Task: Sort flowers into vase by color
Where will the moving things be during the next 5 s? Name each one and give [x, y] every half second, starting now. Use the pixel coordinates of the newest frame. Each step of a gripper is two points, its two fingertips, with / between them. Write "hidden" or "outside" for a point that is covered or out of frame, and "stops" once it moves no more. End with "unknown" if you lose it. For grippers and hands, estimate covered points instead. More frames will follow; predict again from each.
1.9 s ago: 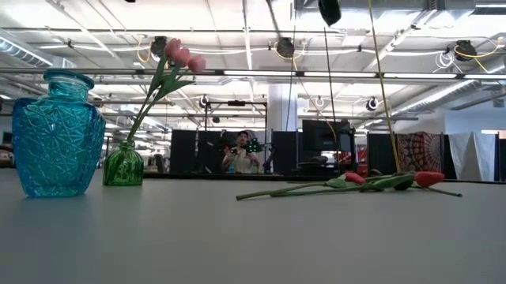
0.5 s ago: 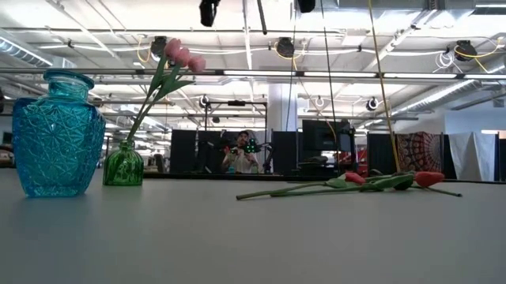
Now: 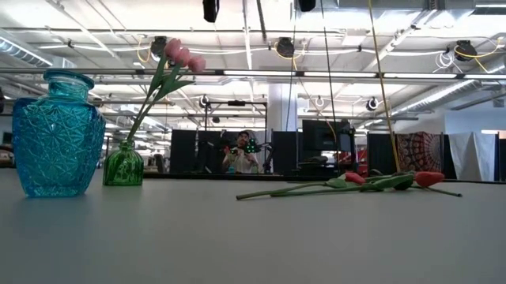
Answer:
blue patterned glass vase: [58, 137] [58, 137] [58, 137] [58, 137] [58, 137] [58, 137] [58, 137] [59, 137] [74, 138] stops
tulip with broad green leaves: [262, 18] [249, 28] [187, 21] [126, 30] [90, 30] [91, 32] [92, 32] [94, 30] [117, 38] stops
robot's left gripper: outside outside outside outside outside outside outside [100, 30]/[99, 26] [95, 27]/[90, 11] [73, 39]/[68, 27] outside
robot's right gripper: outside outside outside outside/[267, 10] outside/[269, 15] outside/[269, 15] outside/[269, 14] outside/[269, 15] outside/[270, 16] outside/[269, 12] [273, 7]/[281, 26]

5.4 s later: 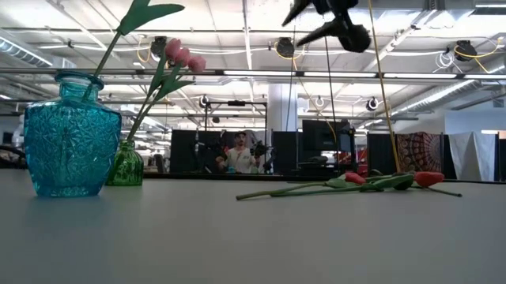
red tulip: [318, 186] [318, 186] [318, 186] [318, 186] [318, 186] [317, 186] [316, 186] [314, 186] [320, 187] [330, 188] [315, 185]
robot's right gripper: [284, 27]/[296, 45] [287, 82]/[304, 94] [301, 138]/[323, 145] [323, 159]/[346, 162] [322, 166]/[344, 168] [325, 167]/[348, 169] [319, 177]/[341, 179] [316, 184]/[339, 186] [327, 185]/[345, 186] [333, 185]/[334, 185] [317, 183]/[317, 183]

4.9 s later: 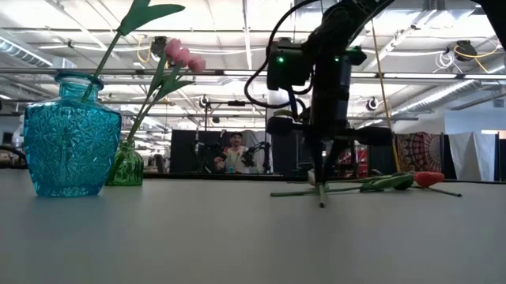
red tulip: [318, 185] [306, 181] [287, 117] [269, 52] hidden hidden hidden hidden hidden hidden hidden
robot's right gripper: [320, 184]/[321, 184] [305, 177]/[305, 177] [298, 136]/[298, 136] [272, 57]/[272, 57] outside outside outside outside outside outside outside

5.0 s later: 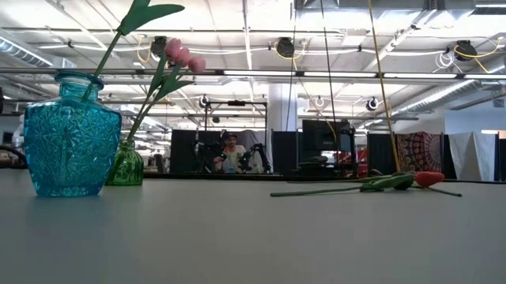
red tulip: hidden hidden hidden [9, 13] [24, 18] [51, 17] [94, 24] [108, 30] [116, 36] [118, 37] [127, 38]

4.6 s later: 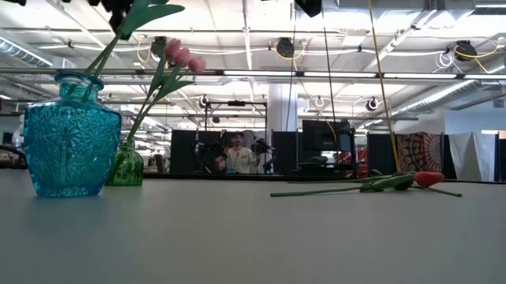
red tulip: [118, 37] [129, 38] stops
robot's left gripper: outside [152, 3]/outside outside outside outside outside outside outside outside outside outside
robot's right gripper: outside outside outside/[266, 5] outside outside/[325, 3] [386, 35]/[392, 41] [395, 68]/[399, 71] [408, 114]/[412, 115] [410, 148]/[420, 148] [408, 175]/[414, 174] [404, 187]/[409, 184]

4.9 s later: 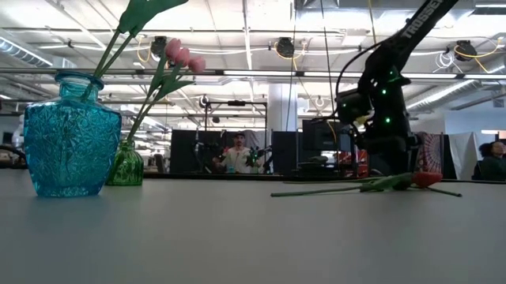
red tulip: [383, 179] [389, 179] [383, 159] [357, 112] [331, 64] hidden hidden hidden hidden hidden hidden
tulip with long green stem: [411, 186] [418, 186] stops
robot's right gripper: [404, 186]/[409, 183] [408, 187]/[409, 186] [412, 174]/[412, 174] [381, 117]/[381, 117] [333, 63]/[333, 63] [312, 30]/[312, 30] outside outside outside outside outside

